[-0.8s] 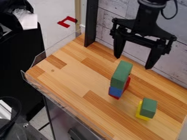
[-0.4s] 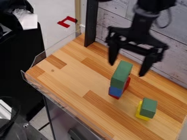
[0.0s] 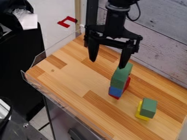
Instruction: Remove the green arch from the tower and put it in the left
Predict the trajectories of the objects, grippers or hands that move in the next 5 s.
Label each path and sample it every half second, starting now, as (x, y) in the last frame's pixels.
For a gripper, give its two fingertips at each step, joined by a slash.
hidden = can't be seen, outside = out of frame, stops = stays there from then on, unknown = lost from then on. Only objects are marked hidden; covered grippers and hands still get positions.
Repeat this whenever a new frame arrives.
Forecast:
green arch block: (121, 75) (121, 75) (121, 75) (122, 75) (122, 76) (122, 75) (112, 65) (92, 71) (86, 74) (87, 77) (89, 81)
black robot gripper: (93, 61)/(121, 69) (104, 62)/(131, 70) (110, 67)/(136, 75) (110, 75)/(133, 82) (111, 80)/(131, 86) (111, 83)/(128, 87) (101, 75)/(121, 75) (92, 84)/(106, 76) (90, 87)/(101, 76) (92, 88)/(102, 78) (94, 92)/(103, 82)

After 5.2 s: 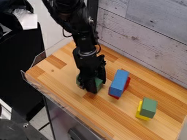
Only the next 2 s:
black robot gripper: (95, 94)/(104, 83) (94, 90)/(106, 77) (94, 69)/(111, 56) (100, 59)/(124, 55) (110, 59)/(136, 63)

